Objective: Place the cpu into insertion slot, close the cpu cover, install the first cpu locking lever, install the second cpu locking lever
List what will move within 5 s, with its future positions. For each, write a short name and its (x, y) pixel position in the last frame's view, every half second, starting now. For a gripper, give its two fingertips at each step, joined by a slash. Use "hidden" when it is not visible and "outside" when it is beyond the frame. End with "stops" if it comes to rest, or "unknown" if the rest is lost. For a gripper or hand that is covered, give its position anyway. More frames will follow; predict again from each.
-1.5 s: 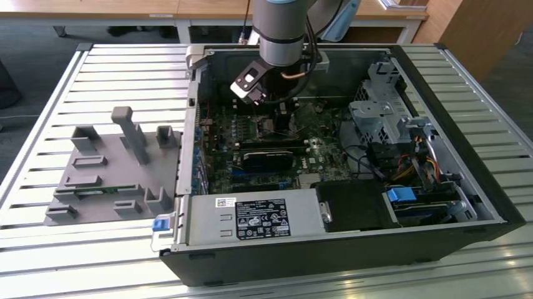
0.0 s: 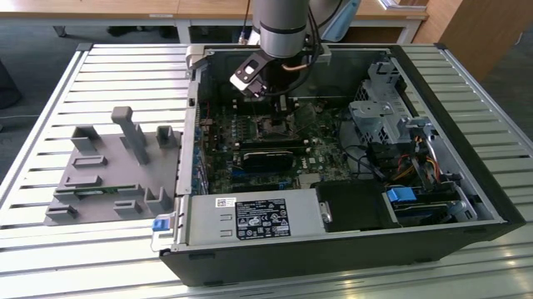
gripper: (282, 139)/(280, 132) (281, 135)/(280, 135) (281, 135)/(281, 134) (281, 134)/(281, 133) (281, 132)/(281, 132) (281, 130)/(281, 130) (281, 127)/(281, 126) (282, 120)/(282, 120) stops

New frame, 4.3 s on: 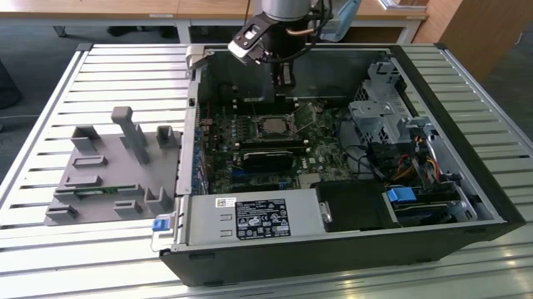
gripper: (282, 116)/(282, 116) (283, 119)/(283, 118) (290, 118)/(290, 117) (294, 118)/(294, 117) (300, 118)/(299, 117) (303, 118)/(303, 117) (307, 119)/(307, 118) (310, 119)/(310, 118) (313, 118)/(313, 117) stops

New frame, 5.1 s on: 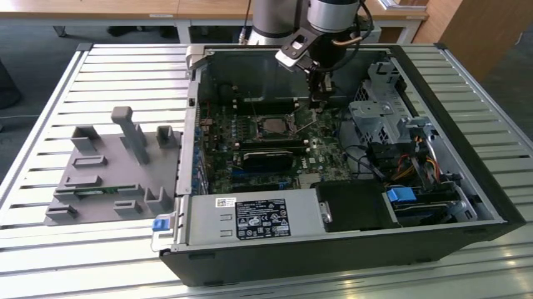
gripper: (318, 118)/(317, 117) (320, 118)/(320, 117) (322, 118)/(322, 117) (324, 118)/(324, 117) (325, 118)/(325, 117) (328, 118)/(327, 117) (328, 118)/(328, 117) (328, 119)/(328, 118) (328, 120)/(328, 120) (327, 121)/(327, 120) (323, 122)/(323, 121)

